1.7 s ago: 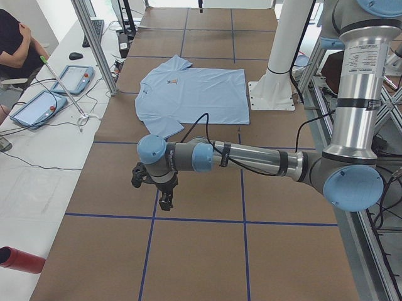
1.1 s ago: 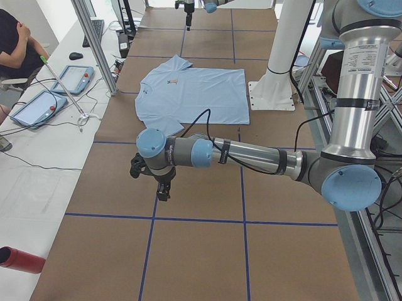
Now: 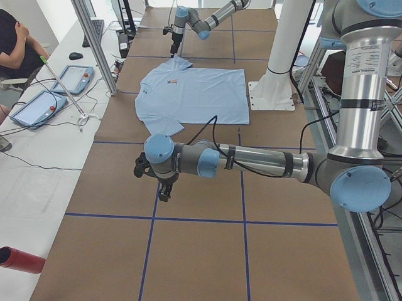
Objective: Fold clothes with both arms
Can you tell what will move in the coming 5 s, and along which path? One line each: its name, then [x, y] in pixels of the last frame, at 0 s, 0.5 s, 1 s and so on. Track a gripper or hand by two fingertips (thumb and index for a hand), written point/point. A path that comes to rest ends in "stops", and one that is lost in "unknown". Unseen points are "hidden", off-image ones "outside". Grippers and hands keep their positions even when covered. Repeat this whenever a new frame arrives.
hand on the right: [18, 24]/[17, 22] [18, 25]/[18, 22] [19, 26]/[18, 23] [20, 26]/[20, 24] [22, 27]/[23, 25] [20, 26]/[22, 24] [38, 39]/[41, 41] outside outside outside outside
robot's left gripper: [168, 196]/[175, 175] [168, 195]/[175, 175] [168, 195]/[175, 174] [168, 194]/[175, 173] [167, 191]/[175, 171] [158, 170]/[166, 151] [155, 148]/[158, 132] [156, 143]/[159, 131] [158, 142]/[159, 134] [157, 128]/[157, 127] [168, 109]/[168, 108]
robot's right gripper: [173, 59]/[176, 54] [174, 59]/[176, 56] [177, 57]/[177, 57] [167, 67]/[167, 67] [165, 82]/[166, 81] [171, 80]/[175, 77] [184, 61]/[188, 60] [188, 56]/[192, 55] stops

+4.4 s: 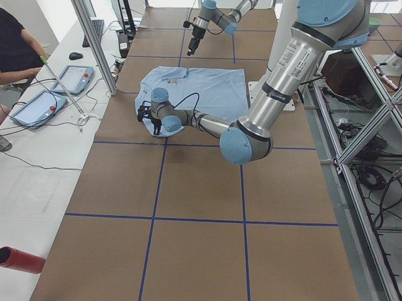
robot's left gripper: [157, 132]/[157, 129] [166, 112]/[166, 111] [168, 103]/[168, 103] [174, 96]/[173, 90] [197, 91]/[195, 79] [202, 94]/[200, 82] [204, 96]/[201, 83] [204, 96]/[202, 83] [206, 94]/[203, 82] [232, 99]/[228, 88] [250, 119]/[244, 110]
robot's right gripper: [188, 57]/[192, 56] [188, 57]/[192, 56] [189, 58]/[192, 56] [191, 59]/[194, 57] [212, 67]/[217, 64] [233, 72]/[237, 68] [237, 73]/[242, 69] [239, 73]/[242, 71] [243, 71]/[243, 71] stops

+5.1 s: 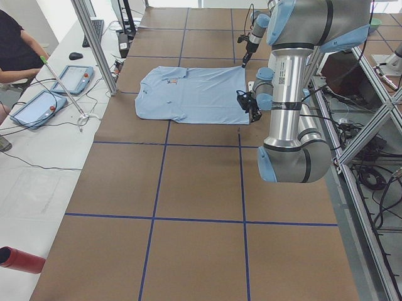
light blue t-shirt: [193, 95] [193, 95] [193, 95] [193, 95] [193, 95] [193, 95] [193, 94] [193, 93] [193, 91] [187, 91] [179, 92]
robot's left gripper: [252, 122]/[246, 113] [252, 125]/[248, 117] [252, 125]/[248, 118] [251, 125]/[247, 119] [251, 126]/[247, 120] [250, 126]/[248, 121] [249, 122]/[248, 121] [246, 114]/[246, 114] [248, 100]/[248, 100] [218, 90]/[218, 90] [173, 97]/[173, 97]
robot's right gripper: [243, 68]/[243, 68] [243, 68]/[243, 68] [243, 68]/[243, 68] [243, 68]/[243, 68] [243, 68]/[243, 68] [243, 68]/[243, 68] [243, 68]/[243, 68] [242, 66]/[243, 66] [242, 58]/[242, 58] [220, 51]/[221, 51] [180, 56]/[180, 56]

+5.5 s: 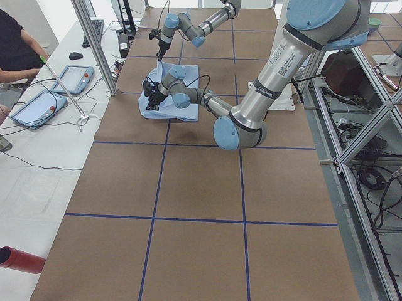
light blue t-shirt: [171, 93] [169, 94] [168, 94] [168, 94] [174, 91] [183, 86] [193, 81] [209, 77] [225, 75] stops
robot's left gripper: [148, 109]/[148, 109] [145, 114]/[144, 112] [147, 109]/[146, 102] [152, 111]/[151, 104] [152, 112]/[152, 105] [152, 112]/[152, 106] [154, 110]/[154, 104] [170, 100]/[170, 93] [201, 99]/[199, 91] [212, 103]/[209, 96] [213, 106]/[211, 100]
robot's right gripper: [160, 61]/[161, 61] [156, 65]/[156, 65] [169, 64]/[173, 60] [191, 64]/[197, 60] [190, 70]/[197, 67] [193, 68]/[194, 67] [207, 57]/[207, 57] [241, 51]/[241, 51] [259, 53]/[259, 53] [258, 56]/[260, 52] [254, 55]/[259, 49]

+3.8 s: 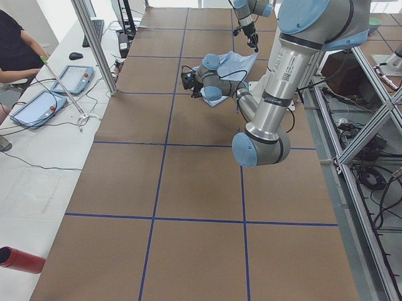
light blue t-shirt: [225, 75] [225, 75] [225, 76] [224, 76] [224, 76] [219, 78] [207, 82] [195, 86] [188, 88] [184, 90] [184, 90]
robot's left gripper: [191, 97]/[189, 89] [211, 102]/[208, 94] [213, 106]/[210, 99] [213, 107]/[211, 101] [213, 105]/[212, 104] [212, 102]/[212, 102] [186, 96]/[186, 95] [154, 92]/[154, 92] [143, 94]/[143, 94] [147, 87]/[146, 83] [156, 91]/[155, 86]
robot's right gripper: [257, 53]/[257, 53] [259, 55]/[260, 53] [255, 56]/[259, 49] [253, 55]/[258, 49] [251, 55]/[257, 49] [250, 55]/[255, 49] [247, 54]/[253, 48] [244, 54]/[250, 48] [228, 58]/[235, 54] [214, 63]/[221, 60] [214, 71]/[220, 67]

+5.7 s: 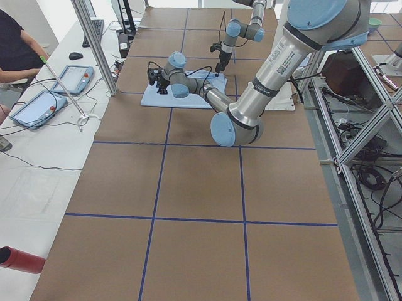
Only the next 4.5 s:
robot's left gripper: [158, 93]/[157, 88] [160, 93]/[159, 88] [160, 93]/[159, 88] [160, 93]/[159, 88] [161, 94]/[160, 88] [161, 95]/[160, 89] [163, 95]/[162, 89] [184, 96]/[182, 90] [209, 102]/[206, 95] [225, 106]/[221, 99]
robot's right gripper: [216, 78]/[222, 72] [216, 78]/[221, 74] [217, 78]/[220, 76] [217, 78]/[220, 75] [218, 77]/[219, 76] [218, 76]/[218, 76] [217, 74]/[217, 73] [219, 71]/[219, 71] stops

